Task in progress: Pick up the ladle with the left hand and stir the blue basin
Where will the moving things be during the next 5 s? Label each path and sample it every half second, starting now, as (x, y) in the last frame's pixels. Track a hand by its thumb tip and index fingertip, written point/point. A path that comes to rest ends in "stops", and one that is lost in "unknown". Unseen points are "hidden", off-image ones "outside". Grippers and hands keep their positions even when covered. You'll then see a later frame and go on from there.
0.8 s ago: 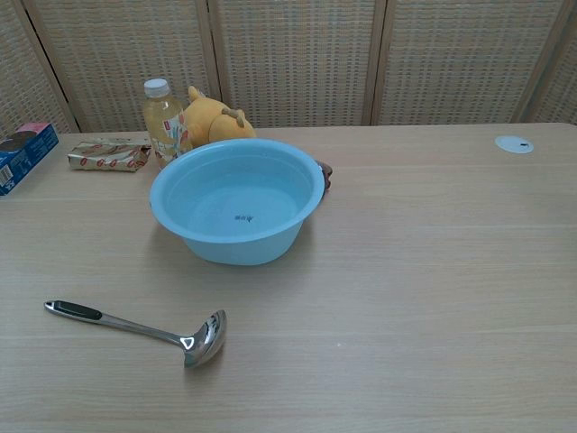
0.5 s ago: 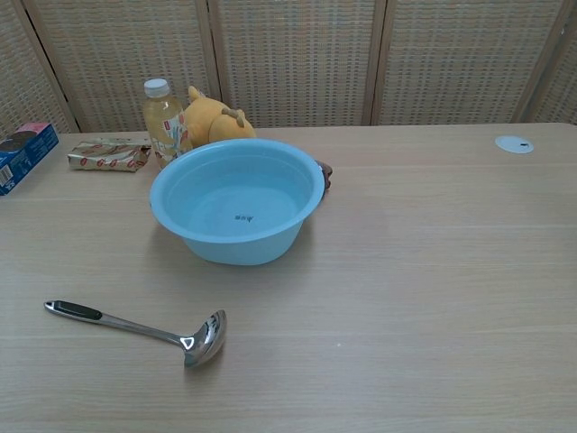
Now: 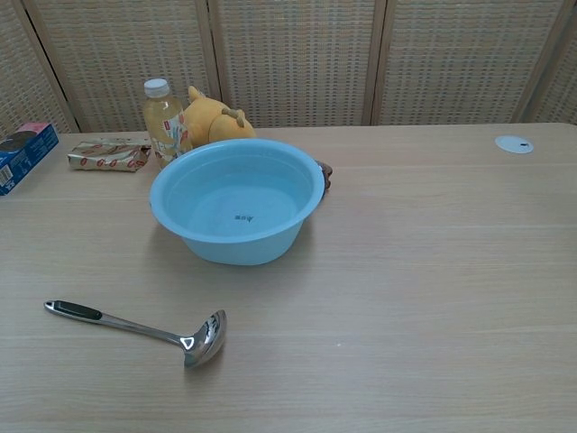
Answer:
steel ladle with black grip: (148, 332) (148, 332) (148, 332) (148, 332) (148, 332) (148, 332) (143, 333) (147, 288) (153, 160) (179, 162) (201, 168)
left robot hand: outside outside (35, 329)/(78, 282) (69, 322)/(95, 296) (84, 328)/(107, 302) (89, 326)/(107, 307) (85, 315)/(96, 303) (77, 263)/(87, 250) (78, 142)/(86, 130) (113, 137)/(121, 127) (145, 137)/(153, 129)

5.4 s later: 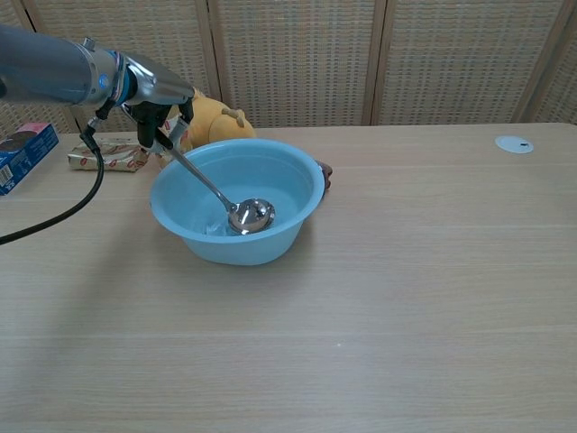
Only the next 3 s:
steel ladle with black grip: (208, 184) (210, 186) (210, 178) (206, 152) (194, 140) (182, 127) (175, 120)
left robot hand: (162, 152)/(171, 142) (169, 152)/(176, 142) (170, 146)/(177, 135) (159, 125)/(167, 116) (144, 112)/(153, 102) (130, 98)/(139, 89) (122, 90)/(131, 80)

